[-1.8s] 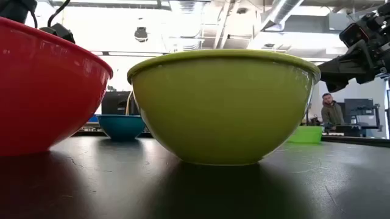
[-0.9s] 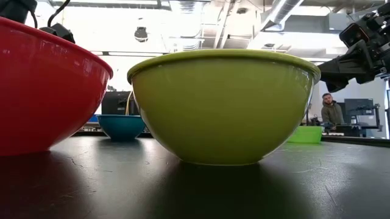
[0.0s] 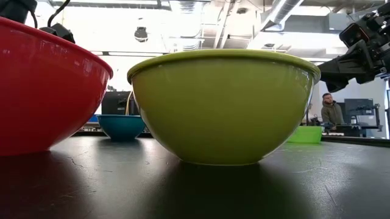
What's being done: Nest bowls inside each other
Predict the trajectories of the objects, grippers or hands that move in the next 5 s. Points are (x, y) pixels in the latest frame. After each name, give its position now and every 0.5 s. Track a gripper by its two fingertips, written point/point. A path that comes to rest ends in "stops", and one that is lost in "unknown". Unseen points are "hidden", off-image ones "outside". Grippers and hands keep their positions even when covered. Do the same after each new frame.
left gripper: (82, 82)/(76, 85) (82, 81)/(76, 84) (85, 79)/(79, 84) (97, 58)/(96, 67) (106, 44)/(107, 56) (102, 54)/(98, 66) (100, 59)/(93, 71) (101, 60)/(93, 73) (92, 70)/(83, 82) (86, 76)/(76, 86) (84, 79)/(74, 88)
right gripper: (300, 73)/(301, 77) (300, 73)/(301, 77) (300, 73)/(301, 77) (298, 35)/(300, 38) (287, 10)/(290, 13) (239, 40)/(245, 43) (214, 72)/(228, 77) (211, 95)/(227, 103) (215, 103)/(220, 107) (200, 56)/(203, 60) (148, 25)/(151, 29)

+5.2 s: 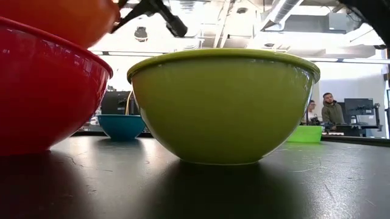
orange bowl: (46, 15) (23, 46) (18, 57) (17, 75) hidden hidden hidden hidden hidden hidden hidden
olive green bowl: (223, 105) (223, 105) (223, 105) (223, 105) (223, 105) (223, 105) (223, 105) (223, 105) (223, 105) (232, 105) (240, 106)
right gripper: (108, 28)/(111, 33) (91, 42)/(96, 49) (88, 49)/(94, 57) (81, 48)/(95, 61) (76, 47)/(97, 62) (95, 26)/(112, 44) (198, 0)/(210, 10) (252, 44)/(261, 52) (239, 64)/(263, 68) (245, 65)/(260, 68) (250, 66)/(256, 68)

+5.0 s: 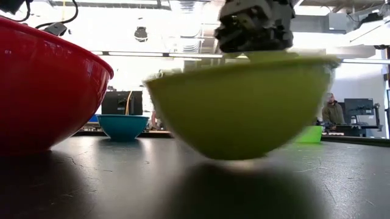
olive green bowl: (240, 106) (174, 0) (49, 0) (15, 55) hidden hidden hidden hidden hidden hidden hidden
right gripper: (250, 66)/(256, 68) outside (90, 9)/(93, 14) (63, 41)/(69, 48) (76, 61)/(83, 67) (74, 62)/(93, 75) (91, 64)/(108, 77) (113, 67)/(126, 78) (135, 69)/(143, 78) (142, 84)/(152, 93) (145, 99)/(155, 107)

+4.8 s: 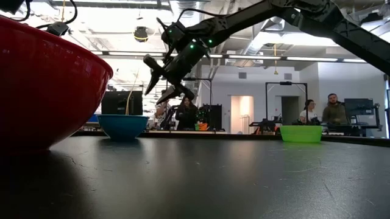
teal bowl: (122, 127) (123, 125) (124, 124) (122, 121) (130, 100) (109, 38) (21, 30) hidden hidden hidden hidden
right gripper: (145, 95)/(156, 104) (145, 106)/(152, 113) (144, 116)/(149, 121) (144, 119)/(147, 123) (155, 93)/(157, 97) (145, 38)/(147, 42) (66, 35)/(71, 42) (78, 56)/(84, 62) (75, 55)/(85, 63) (72, 53)/(87, 63) (68, 49)/(86, 61)

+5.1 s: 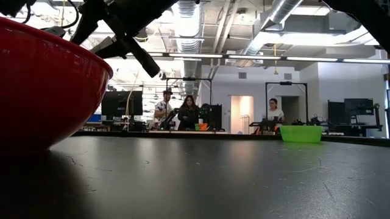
right gripper: (66, 48)/(85, 60) (52, 39)/(89, 60) (74, 39)/(94, 55) (79, 39)/(82, 43) (91, 37)/(94, 41) (99, 35)/(102, 40) outside outside outside outside outside

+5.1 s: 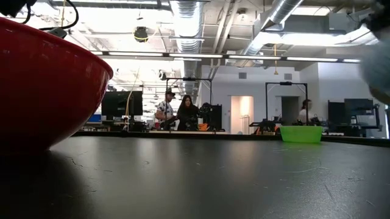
patterned blue-grey bowl: (383, 72) (238, 48) (94, 25) hidden hidden hidden hidden hidden hidden hidden hidden
right gripper: outside outside (65, 29)/(68, 38) (65, 36)/(70, 44) (67, 48)/(72, 56) (68, 59)/(75, 67) (67, 63)/(77, 72) (66, 57)/(79, 69) (69, 33)/(85, 53) (71, 10)/(90, 36) (193, 21)/(205, 32)

